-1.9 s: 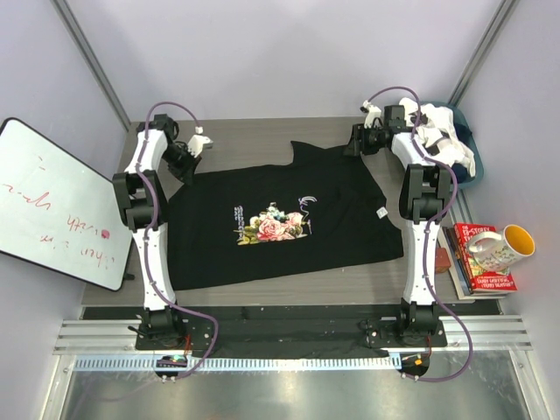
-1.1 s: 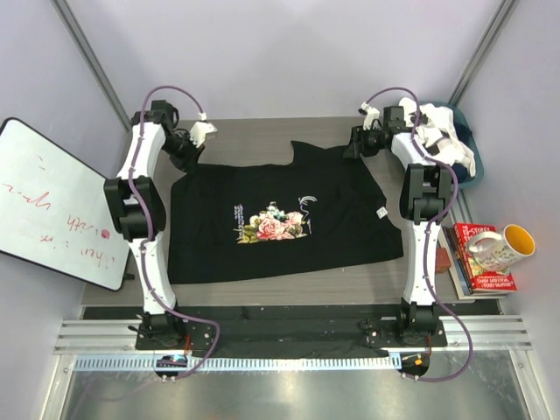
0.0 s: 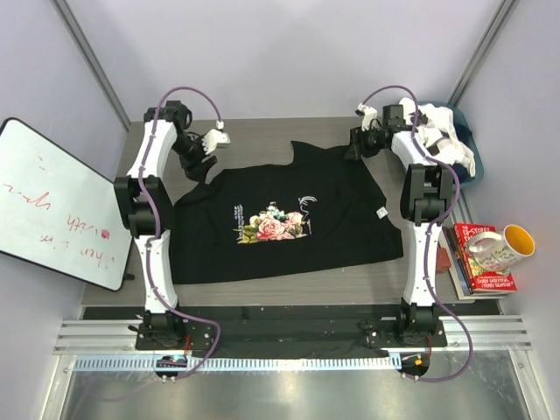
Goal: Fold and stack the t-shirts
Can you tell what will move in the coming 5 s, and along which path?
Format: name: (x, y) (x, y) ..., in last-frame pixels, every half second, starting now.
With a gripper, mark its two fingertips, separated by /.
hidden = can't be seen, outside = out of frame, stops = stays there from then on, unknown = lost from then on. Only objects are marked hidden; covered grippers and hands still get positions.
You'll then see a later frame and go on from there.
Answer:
robot's left gripper: (202, 170)/(206, 182) (204, 179)/(206, 191) (204, 184)/(204, 184) (197, 172)/(197, 172) (192, 175)/(192, 175) (190, 179)/(190, 179) stops
robot's right gripper: (344, 158)/(352, 155) (338, 161)/(346, 157) (338, 161)/(346, 157) (336, 160)/(346, 157) (335, 144)/(346, 143) (339, 147)/(339, 147) (339, 146)/(339, 146) (345, 155)/(345, 155) (347, 202)/(346, 196) (348, 160)/(355, 152) (345, 167)/(352, 165)

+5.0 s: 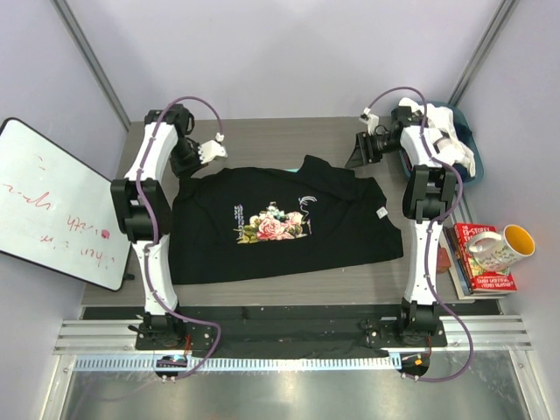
robot's right gripper: (345, 167)/(353, 166) (345, 172)/(350, 171) (347, 173)/(353, 172) (350, 171)/(350, 171) (348, 148)/(348, 148) (333, 192)/(333, 192) (336, 189)/(338, 178) (322, 187)/(326, 178) (316, 188)/(321, 180) (320, 182)/(322, 179) (333, 161)/(333, 161)

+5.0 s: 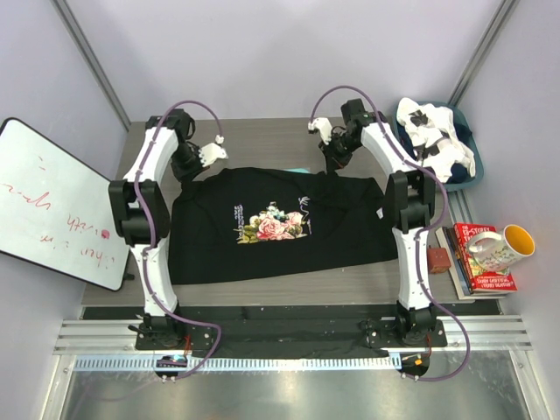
black t-shirt with floral print: (283, 223) (285, 211) (285, 211) (285, 219) (285, 229) (285, 231) stops
robot's left gripper: (189, 185)/(189, 185) (178, 162)/(178, 162) (175, 160)/(175, 160) (174, 174)/(174, 174) (170, 195)/(170, 195) (163, 198)/(163, 198) (167, 208)/(167, 208) (168, 231)/(168, 231) (169, 234)/(169, 234) (168, 238)/(168, 238) (168, 239)/(168, 239)
robot's right gripper: (329, 170)/(329, 170) (360, 102)/(360, 102) (356, 108)/(356, 108) (368, 130)/(368, 130) (372, 192)/(372, 192) (387, 181)/(387, 181) (391, 189)/(391, 189) (384, 212)/(384, 212) (376, 227)/(376, 227) (382, 230)/(382, 230) (388, 230)/(388, 230)

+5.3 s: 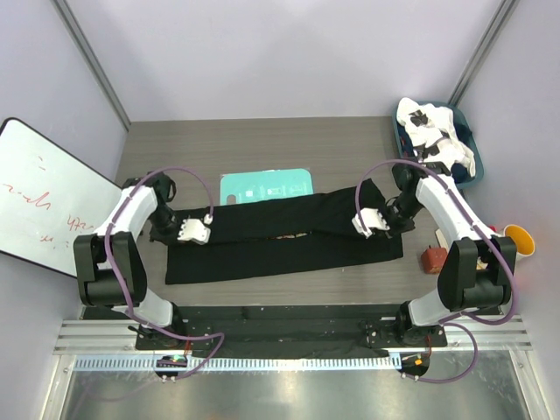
robot's left gripper: (168, 245)/(168, 245) (167, 238)/(163, 249) (181, 197)/(181, 208) (186, 200)/(186, 211) (188, 201)/(188, 212) (189, 202)/(189, 212) (191, 203)/(191, 213) stops
robot's right gripper: (388, 237)/(388, 237) (394, 247)/(380, 224) (346, 208)/(343, 196) (338, 213)/(336, 204) (343, 223)/(341, 215) (345, 224)/(342, 215) (342, 221)/(340, 212) (341, 216)/(339, 207) (341, 222)/(339, 214) (341, 220)/(339, 213) (342, 219)/(342, 219)

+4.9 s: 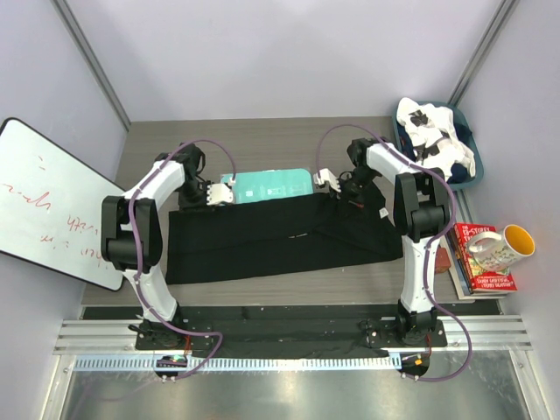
black t-shirt with floral print: (286, 234) (286, 234) (286, 235) (286, 236) (285, 233) (284, 230) (287, 211) (294, 196) (295, 195) (295, 195) (305, 204)
teal folding board: (267, 202) (267, 202) (267, 202) (267, 202) (267, 202) (267, 202) (271, 198) (279, 189) stops
robot's left gripper: (193, 206)/(193, 216) (194, 206)/(194, 216) (196, 203)/(195, 213) (196, 203)/(195, 213) (197, 203)/(195, 213) (198, 203)/(197, 213) (196, 199)/(195, 209) (195, 195)/(195, 205) (195, 185)/(197, 192) (185, 173)/(185, 173) (190, 169)/(190, 169)
robot's right gripper: (341, 217)/(341, 217) (340, 213)/(340, 213) (335, 238)/(335, 238) (334, 255)/(334, 255) (336, 245)/(333, 238) (358, 222)/(358, 222) (349, 167)/(349, 167) (334, 135)/(334, 135) (303, 145)/(303, 145) (276, 207)/(276, 207) (284, 234)/(284, 234)

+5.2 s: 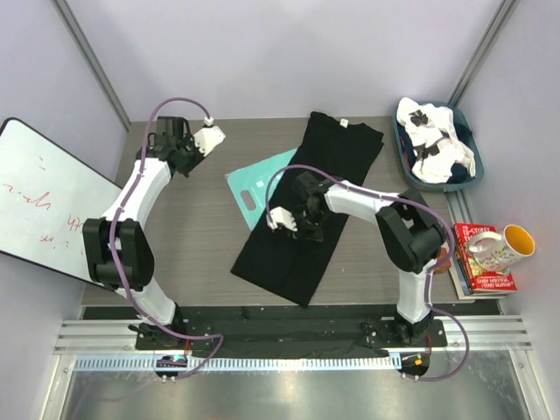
black t-shirt with floral print: (309, 207) (319, 217) (319, 218) (319, 218) (319, 217) (315, 215) (312, 214) stops
teal folding board: (280, 188) (280, 188) (280, 188) (280, 188) (280, 188) (278, 189) (274, 191) (269, 193) stops
robot's left gripper: (192, 163)/(192, 163) (211, 173)/(211, 173) (243, 193)/(243, 193) (239, 203)/(239, 203) (231, 199)/(231, 199) (230, 196)/(230, 196) (231, 191)/(231, 191) (236, 177)/(239, 186) (259, 210)/(254, 230) (266, 263)/(249, 281) (275, 275)/(258, 291)
robot's right gripper: (303, 248)/(303, 248) (336, 268)/(335, 265) (332, 184)/(332, 184) (316, 150)/(316, 150) (310, 144)/(310, 144) (291, 141)/(291, 141) (284, 139)/(287, 135) (330, 134)/(351, 115) (348, 242)/(345, 213) (363, 296)/(345, 270) (362, 313)/(342, 290)

